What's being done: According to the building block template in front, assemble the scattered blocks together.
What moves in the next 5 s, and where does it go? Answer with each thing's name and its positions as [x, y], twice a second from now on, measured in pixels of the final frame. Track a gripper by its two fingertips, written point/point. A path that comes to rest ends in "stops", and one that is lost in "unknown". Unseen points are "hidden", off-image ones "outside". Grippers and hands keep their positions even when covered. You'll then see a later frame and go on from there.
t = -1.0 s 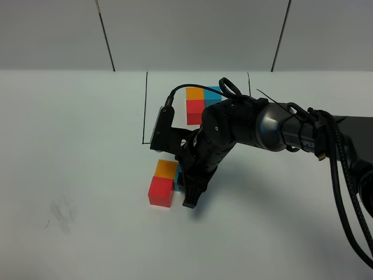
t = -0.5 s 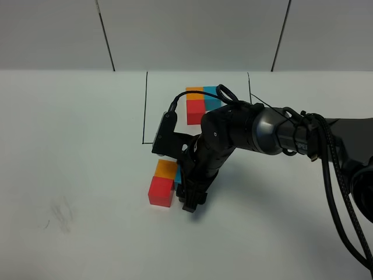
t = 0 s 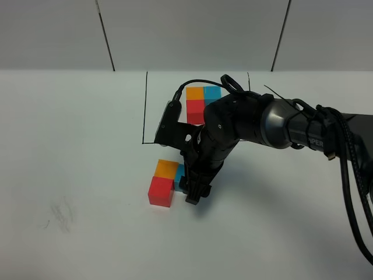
black robot gripper: [191, 197]/[193, 167] [204, 183]/[203, 158] outside outside outside outside outside outside outside outside outside

